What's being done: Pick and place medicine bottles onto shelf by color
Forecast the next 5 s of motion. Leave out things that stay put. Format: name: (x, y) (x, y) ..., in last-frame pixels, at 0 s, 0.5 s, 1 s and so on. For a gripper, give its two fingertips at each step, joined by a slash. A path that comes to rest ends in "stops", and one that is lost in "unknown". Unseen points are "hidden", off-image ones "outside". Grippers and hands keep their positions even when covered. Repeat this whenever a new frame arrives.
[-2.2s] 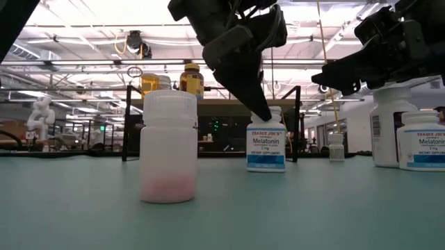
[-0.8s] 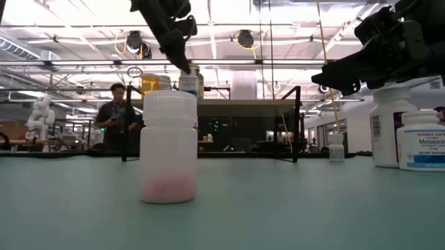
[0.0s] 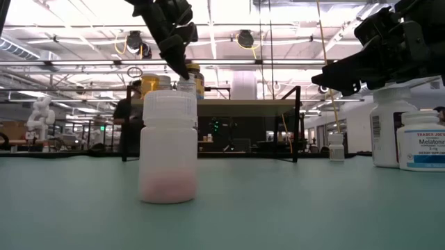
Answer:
translucent bottle with pink pills: (168, 147) (168, 147) (168, 147) (168, 147) (168, 147) (168, 147) (168, 147) (170, 147) (178, 130) (184, 65) (180, 73)
robot's left gripper: (188, 82)/(187, 80) (187, 73)/(187, 72) (201, 37)/(200, 24) (202, 26)/outside (199, 100)/(152, 85) (197, 112)/(147, 96) (199, 148)/(147, 148) (201, 132)/(155, 127) (190, 125)/(167, 119) (188, 55)/(186, 48) (179, 66)/(183, 63)
robot's right gripper: (323, 71)/(313, 78) (323, 71)/(313, 78) (323, 71)/(313, 78) (323, 66)/(313, 75) stops

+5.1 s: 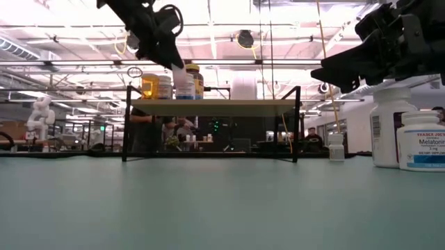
translucent bottle with pink pills: (179, 75) (182, 85) (183, 89) stops
robot's left gripper: (178, 71)/(183, 69) (182, 81)/(188, 79) (181, 87)/(188, 84) (187, 76)/(196, 72) (207, 31)/(214, 19) (244, 45)/(251, 32) (274, 65)/(284, 55) (280, 74)/(290, 64) (276, 83)/(286, 74) (274, 86)/(284, 78) (266, 100)/(275, 94)
robot's right gripper: (322, 64)/(312, 72) (322, 65)/(312, 73) (322, 66)/(312, 74) (322, 66)/(312, 74) (322, 67)/(313, 75) (318, 52)/(309, 62) (319, 43)/(317, 48) (344, 65)/(351, 65) (343, 90)/(350, 89) (340, 101)/(348, 98) (328, 118)/(336, 117)

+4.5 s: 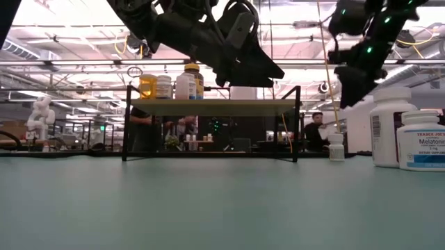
small white bottle with red label: (337, 147) (337, 147) (337, 147) (337, 147) (337, 147) (339, 140) (343, 85) (321, 40) (297, 25) (285, 24) (283, 30)
robot's left gripper: (274, 86)/(284, 78) (266, 100)/(275, 94) (264, 103)/(273, 96) (266, 100)/(275, 94) (268, 97)/(277, 90) (268, 97)/(277, 91) (275, 86)/(284, 78) (289, 66)/(292, 47) (294, 51)/(289, 18) (294, 41)/(290, 24) (294, 49)/(294, 36)
robot's right gripper: (340, 101)/(348, 98) (328, 118)/(336, 117) (327, 123)/(335, 121) (330, 129)/(338, 127) (328, 129)/(334, 128) (332, 120)/(335, 119) (343, 67)/(338, 73) (337, 17)/(317, 28) (311, 14)/(292, 20) (300, 6)/(282, 12) outside

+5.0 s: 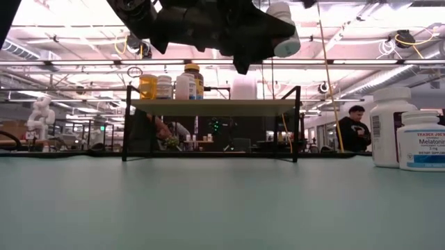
small white bottle with red label: (283, 30) (282, 32) (281, 34) (280, 36) (280, 38) (279, 41) (277, 44) (275, 46) (274, 49) (269, 59) (276, 41)
robot's left gripper: (294, 49)/(294, 36) (296, 43)/(300, 33) (291, 44)/(299, 34) (287, 53)/(295, 46) (287, 54)/(294, 48) (286, 55)/(294, 49) (287, 59)/(293, 54) (285, 63)/(292, 56) (286, 66)/(292, 59) (282, 77)/(287, 71) (285, 71)/(289, 67)
robot's right gripper: outside outside/(313, 14) (316, 13)/(306, 30) (289, 18)/(284, 31) (280, 31)/(277, 40) (279, 33)/(276, 40) (281, 34)/(275, 44) (275, 39)/(270, 46) (275, 39)/(270, 47) (282, 55)/(275, 62) (284, 49)/(277, 60)

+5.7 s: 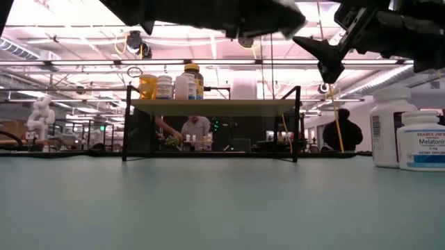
small white bottle with red label: (286, 16) (284, 0) (284, 0) hidden hidden hidden (300, 0) (300, 0) (300, 0) (285, 7) (249, 20)
robot's left gripper: (300, 26)/(304, 23) outside outside (295, 5)/outside outside outside outside outside outside outside (241, 15)/(246, 11)
robot's right gripper: outside/(295, 40) outside/(291, 22) outside/(279, 12) outside/(284, 5) outside outside outside/(298, 2) outside/(299, 0) outside/(299, 0) outside/(296, 5) (294, 25)/(288, 45)

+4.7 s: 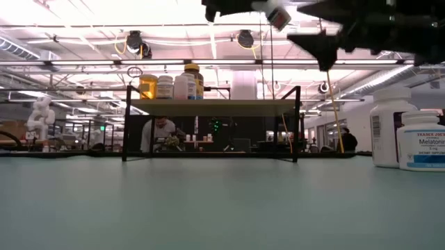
small white bottle with red label: (275, 12) (232, 26) (227, 73) (219, 89) (215, 92) (215, 95) stops
brown bottle with yellow cap: (193, 85) (193, 85) (192, 85) (188, 84) (185, 84) (183, 83) (182, 83) (182, 83) (186, 84) (192, 84) (195, 85)
robot's left gripper: (265, 8)/(270, 1) (229, 22)/(234, 19) (227, 67)/(232, 66) (217, 86)/(221, 85) (214, 87)/(218, 86) (214, 90)/(218, 89) (212, 92)/(219, 90) (211, 69)/(217, 67) (173, 46)/(180, 46) (177, 67)/(184, 68) (182, 68)/(190, 68)
robot's right gripper: (298, 12)/(289, 35) (294, 25)/(288, 44) (294, 28)/(288, 46) (293, 33)/(288, 51) stops

